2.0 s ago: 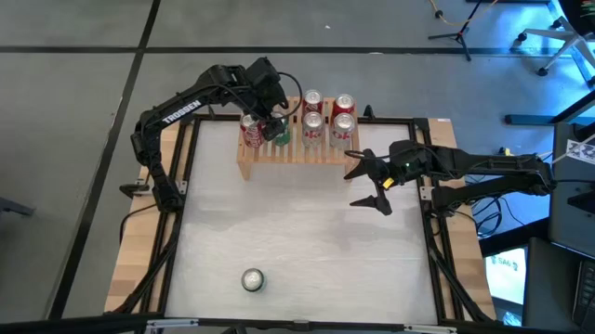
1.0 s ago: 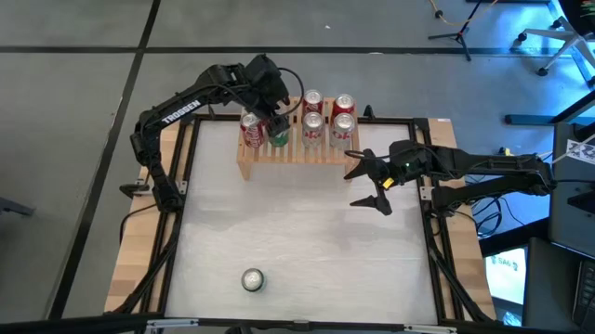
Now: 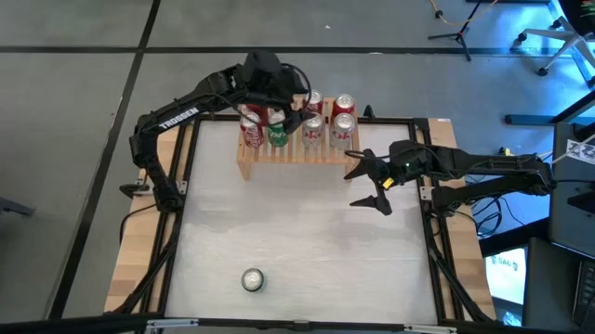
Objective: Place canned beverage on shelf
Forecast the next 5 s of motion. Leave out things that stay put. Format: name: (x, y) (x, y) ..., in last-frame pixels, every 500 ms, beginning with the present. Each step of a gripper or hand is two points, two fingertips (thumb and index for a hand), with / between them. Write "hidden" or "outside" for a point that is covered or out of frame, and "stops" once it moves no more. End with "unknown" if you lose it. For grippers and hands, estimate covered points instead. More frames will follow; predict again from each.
robot's left gripper: (309, 93)/(315, 115) (313, 119)/(316, 143) (304, 170)/(304, 195) (281, 211)/(285, 237) (254, 244)/(263, 268) (248, 263)/(254, 288) (246, 266)/(251, 291) (246, 268)/(250, 293) (252, 271)/(256, 296) (249, 277)/(253, 301) (249, 263)/(255, 288)

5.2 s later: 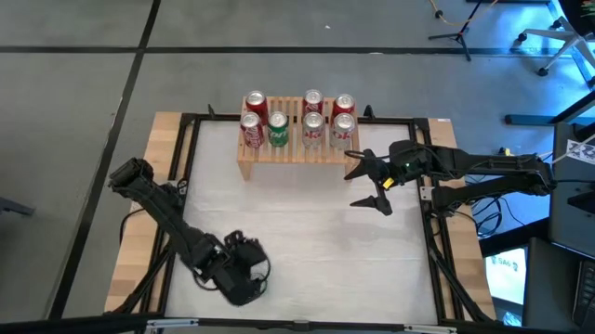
robot's left gripper: (258, 254)/(266, 278) (281, 187)/(293, 204) (281, 170)/(289, 175) (281, 157)/(282, 157) (280, 150)/(280, 150) (279, 145)/(279, 145) (278, 143)/(278, 143) (278, 141)/(278, 141) (283, 140)/(283, 140) stops

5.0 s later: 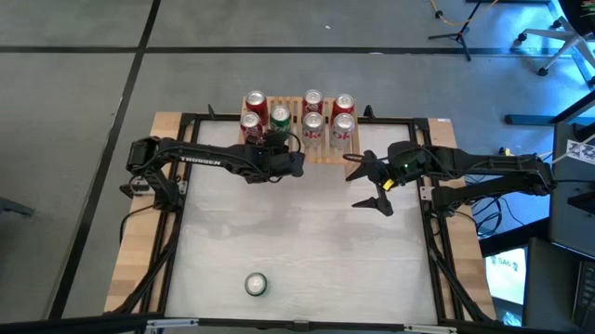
robot's left gripper: (284, 141)/(284, 141) (283, 137)/(283, 137) (287, 145)/(287, 145) (303, 144)/(303, 144) (314, 111)/(314, 111) (293, 75)/(300, 84) (288, 77)/(293, 86) (281, 87)/(283, 98) (276, 82)/(281, 92) stops

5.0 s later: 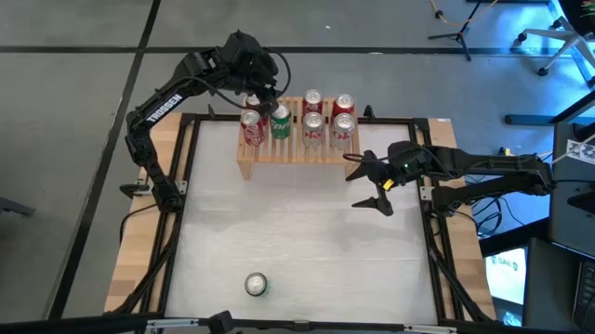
green soda can: (281, 122) (281, 122) (281, 122) (281, 122) (281, 122) (281, 121) (281, 119) (282, 116) (284, 112) stops
human hand: outside (205, 332)/(201, 325) outside outside outside (223, 332)/(225, 323) (226, 331)/(228, 321) (229, 328)/(230, 318) (229, 322)/(230, 311) (229, 316)/(228, 306) (229, 313)/(226, 305)
robot's left gripper: (276, 83)/(281, 93) (283, 89)/(286, 105) (281, 89)/(285, 113) (283, 100)/(285, 124) (279, 99)/(282, 121) (279, 102)/(282, 123) (282, 100)/(285, 121) (282, 99)/(285, 117) (284, 97)/(287, 115) (281, 92)/(285, 110) (283, 91)/(287, 109)

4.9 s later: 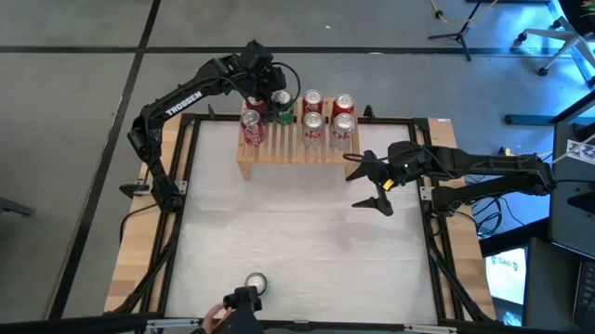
robot's left gripper: (283, 91)/(286, 110) (284, 91)/(287, 109) (285, 92)/(288, 110) (285, 92)/(289, 110) (285, 87)/(290, 110) (296, 73)/(298, 96) (303, 132)/(295, 151) (273, 196)/(277, 225) (262, 259)/(264, 291) (249, 263)/(258, 291) (251, 264)/(260, 291)
robot's right gripper: (351, 205)/(346, 181) (351, 205)/(346, 181) (351, 205)/(346, 181) (351, 205)/(346, 181) (351, 205)/(346, 181) (351, 205)/(346, 181) (351, 205)/(346, 181) (351, 205)/(346, 181) (351, 204)/(346, 180) (386, 203)/(374, 178) (406, 190)/(402, 164)

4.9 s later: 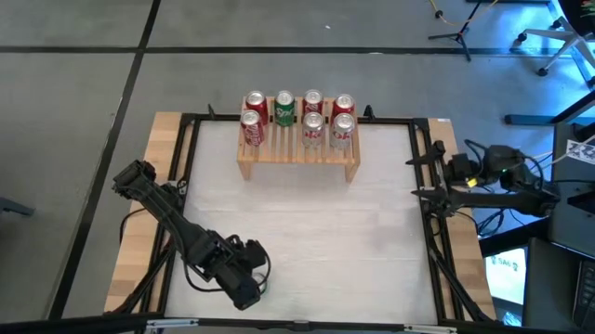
robot's left gripper: (249, 263)/(259, 290) (252, 266)/(261, 292) (253, 267)/(262, 293) (251, 270)/(260, 297) (253, 271)/(262, 297) (254, 271)/(262, 297) (254, 271)/(262, 297) (254, 272)/(262, 297) (256, 272)/(258, 294) (265, 266)/(258, 288) (268, 263)/(261, 285)
robot's right gripper: (409, 190)/(403, 163) (393, 191)/(392, 166) (376, 195)/(376, 171) (374, 198)/(374, 175) stops

